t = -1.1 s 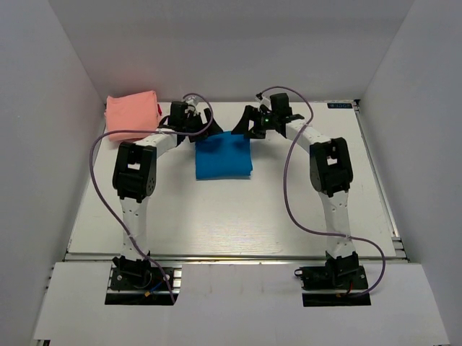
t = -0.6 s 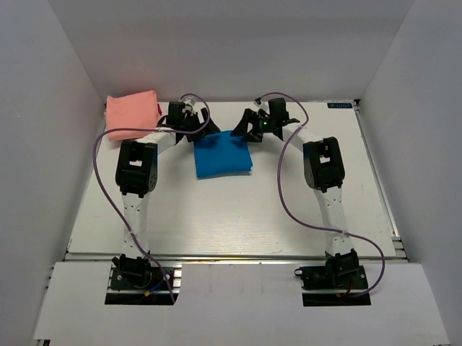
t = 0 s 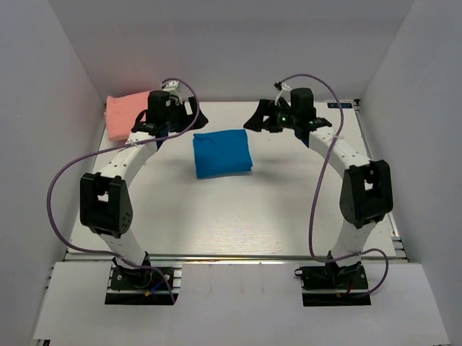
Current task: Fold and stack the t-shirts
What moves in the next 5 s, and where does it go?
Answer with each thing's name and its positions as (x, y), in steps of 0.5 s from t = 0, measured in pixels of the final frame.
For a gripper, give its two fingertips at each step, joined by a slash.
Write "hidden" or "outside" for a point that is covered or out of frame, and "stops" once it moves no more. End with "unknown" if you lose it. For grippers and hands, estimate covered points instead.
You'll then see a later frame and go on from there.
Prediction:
blue folded t-shirt: (222, 154) (223, 154) (224, 154) (222, 147) (192, 127) (160, 105) (146, 107) (131, 110) (128, 115) stops
robot's left gripper: (187, 124)/(206, 121) (190, 161)/(206, 157) (204, 157)/(209, 156) (207, 151)/(207, 151) (183, 113)/(183, 113) (153, 86)/(153, 86) (134, 92)/(134, 92) (107, 103)/(107, 103) (92, 112)/(114, 109) (89, 115)/(111, 109) (143, 123)/(165, 117)
robot's right gripper: (244, 125)/(259, 126) (257, 161)/(273, 162) (259, 161)/(275, 162) (264, 164)/(282, 164) (269, 166)/(288, 166) (273, 165)/(292, 165) (272, 167)/(292, 167) (271, 167)/(290, 168) (268, 167)/(287, 168) (269, 164)/(288, 164) (276, 175)/(295, 174)

